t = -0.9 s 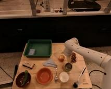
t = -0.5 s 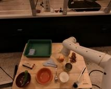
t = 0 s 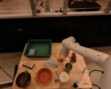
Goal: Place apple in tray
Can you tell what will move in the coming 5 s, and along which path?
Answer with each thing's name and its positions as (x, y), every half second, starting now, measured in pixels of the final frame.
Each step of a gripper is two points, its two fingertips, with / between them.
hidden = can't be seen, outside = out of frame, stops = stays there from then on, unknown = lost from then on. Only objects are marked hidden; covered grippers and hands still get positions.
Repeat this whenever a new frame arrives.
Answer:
red-yellow apple: (61, 59) (60, 58) (59, 56) (58, 55) (56, 54) (55, 53) (54, 52) (53, 51) (51, 49) (51, 49) (50, 48)
robot's right gripper: (64, 61)/(60, 57) (62, 59)/(62, 58) (62, 58)/(62, 57) (61, 56)/(61, 56) (58, 54)/(57, 54) (55, 53)/(55, 52) (53, 52)/(53, 51) (52, 50)/(51, 50) (50, 50)/(50, 49) (49, 49)/(49, 48) (47, 48)/(47, 48)

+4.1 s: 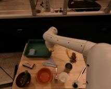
red-yellow apple: (51, 49) (50, 49) (50, 48) (49, 48) (48, 47) (48, 47) (47, 46) (46, 46) (45, 46) (45, 45) (44, 45)
robot's right gripper: (50, 49)/(49, 49) (49, 48)/(48, 48) (47, 48)/(47, 48) (46, 47)/(46, 47) (46, 47)/(45, 47) (45, 47)/(44, 47) (45, 47)/(44, 47) (44, 46)/(44, 46) stops

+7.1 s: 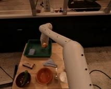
red-yellow apple: (44, 45) (42, 45) (42, 47) (46, 47) (47, 47) (48, 46) stops
robot's right gripper: (45, 46)/(43, 46) (46, 46)/(38, 47) (47, 46)/(36, 47) (47, 46)/(36, 47) (47, 46)/(37, 47) stops

